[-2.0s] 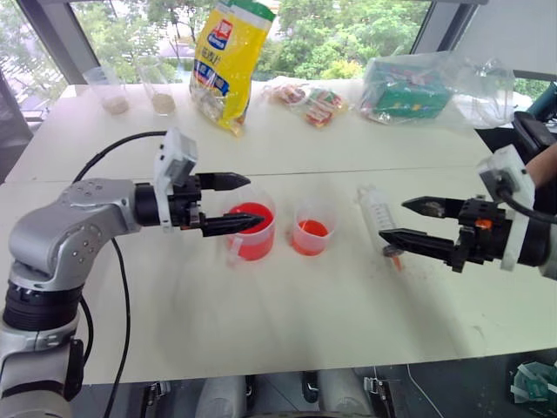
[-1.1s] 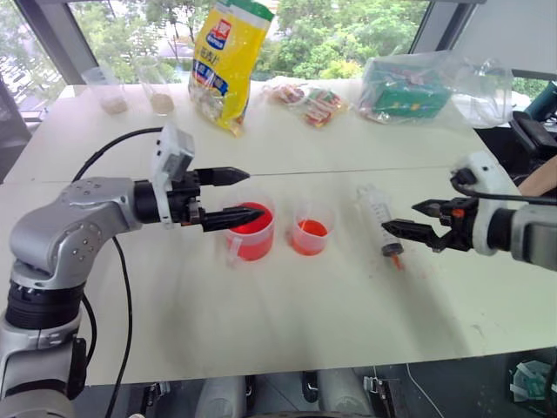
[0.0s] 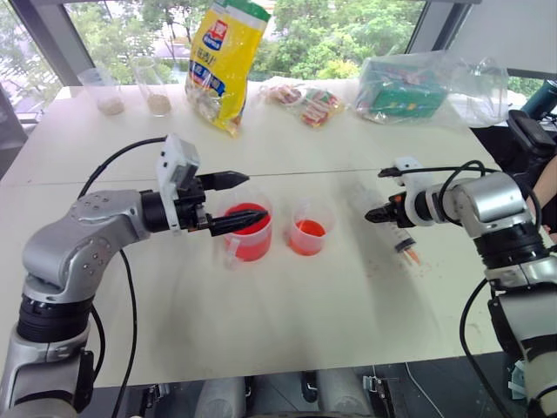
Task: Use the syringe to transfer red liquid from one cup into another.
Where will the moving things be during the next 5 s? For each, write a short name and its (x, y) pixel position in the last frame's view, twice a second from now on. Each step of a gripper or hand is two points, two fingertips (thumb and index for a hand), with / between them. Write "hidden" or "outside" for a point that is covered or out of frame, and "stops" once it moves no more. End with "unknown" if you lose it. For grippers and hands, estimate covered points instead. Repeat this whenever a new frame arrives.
clear plastic syringe with orange tip: (386, 219) (351, 121) (260, 125) (246, 183) (245, 189) (248, 188) (248, 181) (246, 177) stops
left gripper: (250, 178)/(268, 212) (231, 138)/(251, 172) (211, 118)/(231, 152) (205, 111)/(225, 145) (220, 118)/(234, 156) (241, 123)/(253, 149) (246, 131)/(252, 136) (246, 124)/(252, 129) (246, 120)/(251, 126) (246, 119)/(250, 124) (244, 115)/(249, 121)
right gripper: (365, 217)/(389, 204) (330, 117)/(359, 104) (238, 127)/(272, 117) (228, 184)/(259, 168) (225, 192)/(255, 173) (231, 191)/(260, 173) (230, 183)/(259, 167) stops
human hand on the left: outside outside (540, 221)/(532, 220) (540, 221)/(532, 220) (536, 219)/(528, 218) (538, 219)/(530, 219) (533, 219)/(525, 218) (528, 214)/(519, 212) stops
human hand on the right: outside outside (548, 230)/(553, 237) (548, 230)/(552, 236) (546, 231)/(550, 237) (546, 232)/(550, 239) (539, 226)/(543, 233) (533, 221)/(537, 229) (532, 219)/(535, 228) (531, 220)/(535, 228) (527, 214)/(532, 223)

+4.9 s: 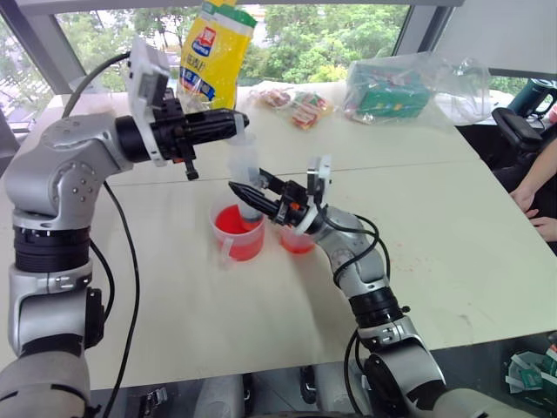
clear plastic syringe with orange tip: (245, 174) (245, 172) (251, 145) (258, 117) (281, 87) (294, 121) (307, 155) (312, 156) (314, 157) (312, 164) (317, 168)
left gripper: (245, 116)/(250, 121) (243, 114)/(248, 119) (228, 108)/(239, 124) (212, 102)/(229, 129) (207, 89)/(229, 125) (252, 88)/(265, 128) (296, 86)/(302, 132) (315, 103)/(323, 149) (319, 108)/(330, 146) (318, 117)/(325, 126) (322, 122)/(328, 131)
right gripper: (228, 182)/(259, 168) (228, 182)/(258, 168) (232, 153)/(264, 140) (235, 124)/(270, 111) (256, 91)/(294, 83) (271, 125)/(306, 116) (285, 158)/(318, 149) (293, 164)/(324, 152) (296, 163)/(326, 150) (292, 162)/(325, 153) (297, 165)/(330, 155)
human hand on the left: (526, 212)/(516, 211) (525, 212)/(516, 211) (529, 213)/(520, 212) (532, 214)/(524, 213) (538, 217)/(529, 216) stops
human hand on the right: (527, 214)/(533, 223) (527, 214)/(532, 222) (531, 215)/(535, 223) (535, 217)/(539, 224) (540, 219)/(544, 226) stops

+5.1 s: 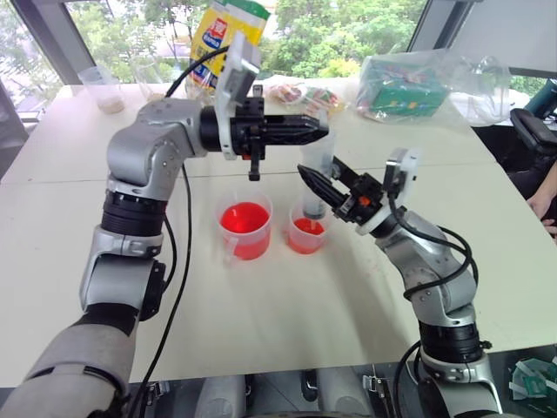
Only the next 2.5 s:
clear plastic syringe with orange tip: (318, 169) (309, 180) (312, 170) (365, 153) (386, 196) (381, 227)
left gripper: (323, 123)/(329, 132) (319, 91)/(327, 132) (263, 85)/(275, 121) (250, 114)/(263, 149) (249, 136)/(262, 170) (253, 150)/(266, 186)
right gripper: (298, 165)/(331, 155) (290, 179)/(322, 171) (293, 165)/(327, 156) (346, 145)/(379, 137) (365, 185)/(396, 178) (358, 218)/(389, 211)

